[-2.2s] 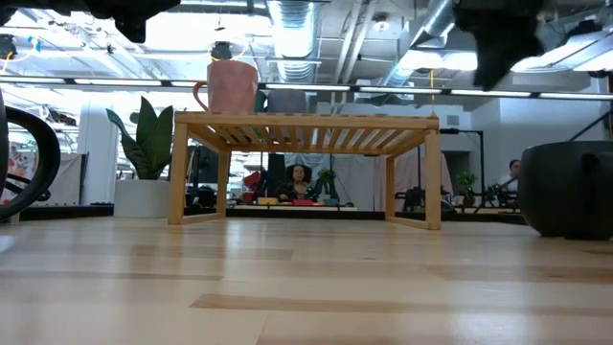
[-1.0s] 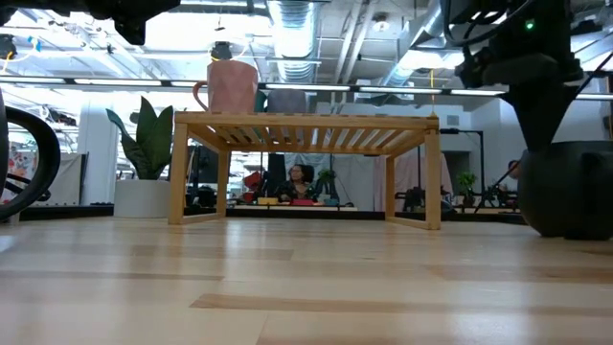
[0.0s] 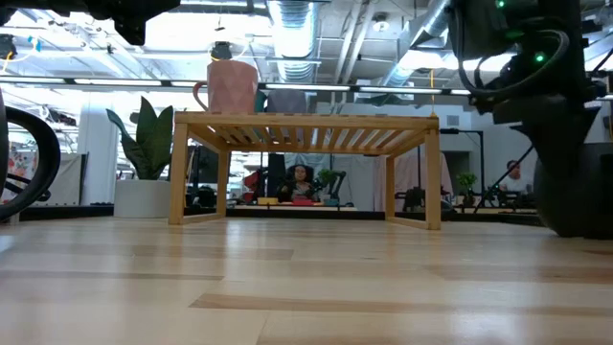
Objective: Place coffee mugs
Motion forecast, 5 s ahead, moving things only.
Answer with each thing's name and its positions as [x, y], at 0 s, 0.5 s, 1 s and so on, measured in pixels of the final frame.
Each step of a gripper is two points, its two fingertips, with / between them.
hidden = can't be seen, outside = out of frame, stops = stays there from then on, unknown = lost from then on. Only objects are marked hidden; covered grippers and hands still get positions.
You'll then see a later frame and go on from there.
black round mug: [582, 190] [552, 157] [443, 38] [314, 46] [306, 80] [300, 85] [293, 86] [289, 85] stops
robot's right gripper: [554, 176]/[565, 168] [553, 170]/[554, 169] outside [309, 21]/[310, 23] [299, 67]/[300, 68] [286, 68]/[289, 72] [279, 62]/[285, 67] [283, 58]/[290, 65] [335, 20]/[339, 31] [412, 60]/[414, 68] [428, 26]/[425, 44]

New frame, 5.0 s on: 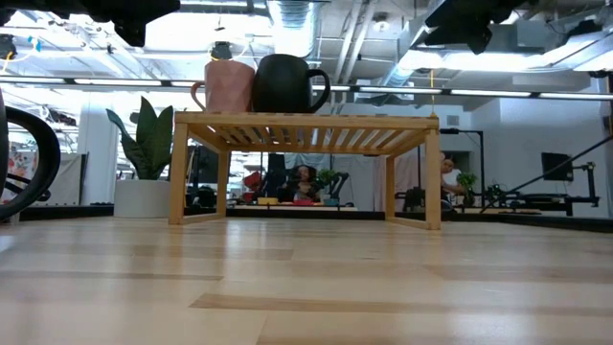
red mug with white handle: hidden hidden hidden hidden hidden hidden [490, 1] [364, 6] [360, 58] [350, 90] [348, 95]
robot's right gripper: [428, 26]/[425, 44] [457, 55]/[453, 81] outside/[607, 95] outside/[610, 101] outside outside outside outside [368, 66]/[369, 67] [353, 92]/[355, 92] [361, 99]/[363, 99]

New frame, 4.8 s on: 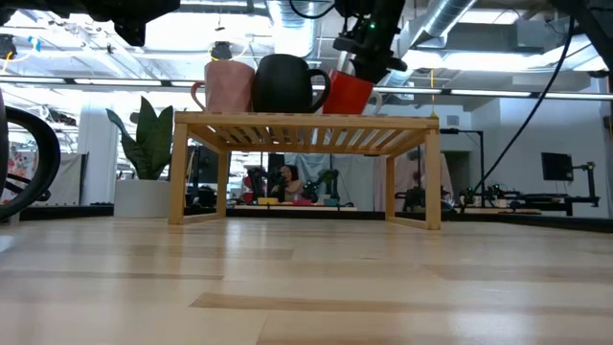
red mug with white handle: [350, 94] [346, 96] [343, 97] [343, 97] [342, 97] stops
robot's right gripper: [359, 97]/[360, 98] [357, 103]/[360, 103] [349, 101]/[352, 102] [348, 101]/[351, 102] [346, 100]/[349, 101] [345, 100]/[349, 101] [342, 99]/[351, 101] [338, 97]/[347, 99] [338, 97]/[346, 99] [340, 94]/[348, 97] [340, 78]/[348, 82]

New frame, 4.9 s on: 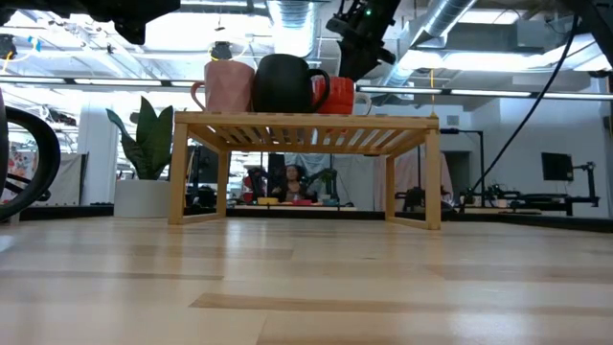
robot's left gripper: [179, 2]/outside [178, 2]/outside [178, 2]/outside outside [153, 6]/outside [127, 7]/outside [44, 9]/outside [33, 56]/outside [15, 127]/outside [25, 133]/[8, 127] [117, 8]/[116, 8]
robot's right gripper: [341, 82]/[349, 85] [361, 53]/[368, 57] [406, 64]/[412, 67] [417, 73]/[422, 80] [405, 49]/[407, 60] [405, 48]/[407, 59] [405, 50]/[407, 61] stops

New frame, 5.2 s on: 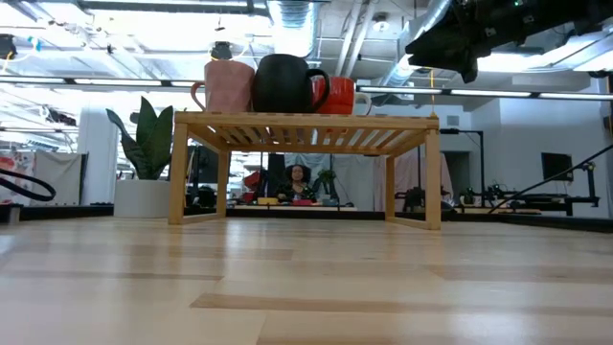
black round mug: hidden hidden [364, 19] [362, 64] [354, 78] [350, 82] [358, 84] stops
robot's left gripper: outside outside [354, 15]/[354, 15] [349, 65]/[349, 65] [343, 75]/[344, 74] [338, 82]/[339, 82] [344, 78]/[347, 78] [350, 62]/[354, 62] [326, 7]/[328, 3] outside [158, 5]/[158, 5]
robot's right gripper: [406, 51]/[407, 62] [404, 20]/[403, 34] [410, 7]/[409, 22] [427, 23]/[425, 36] [427, 25]/[424, 38] [426, 25]/[424, 38] [426, 25]/[424, 38] [426, 25]/[424, 38] [425, 29]/[423, 42] [420, 33]/[419, 45] [419, 28]/[418, 41]

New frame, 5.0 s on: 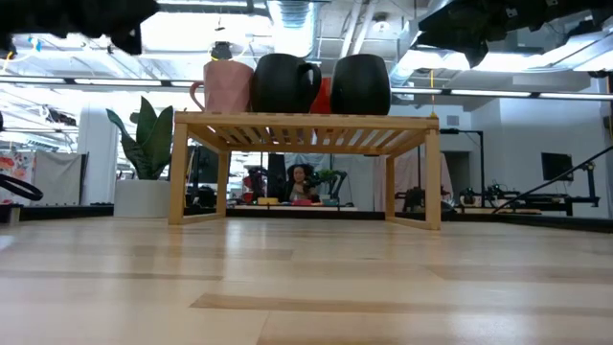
robot's left gripper: [158, 5]/[158, 5] [143, 32]/[143, 32] [141, 35]/[141, 35] [145, 38]/[145, 38] [145, 40]/[145, 40] [143, 36]/[143, 36] [140, 58]/[140, 58] [139, 73]/[139, 73] stops
robot's right gripper: [419, 28]/[418, 41] [420, 29]/[418, 42] [422, 36]/[420, 49] [424, 33]/[422, 45] [437, 54]/[436, 57] [464, 96]/[464, 96] [470, 101]/[470, 101] [470, 101]/[470, 101] [472, 109]/[471, 110] [470, 111]/[470, 112] [475, 130]/[475, 130]

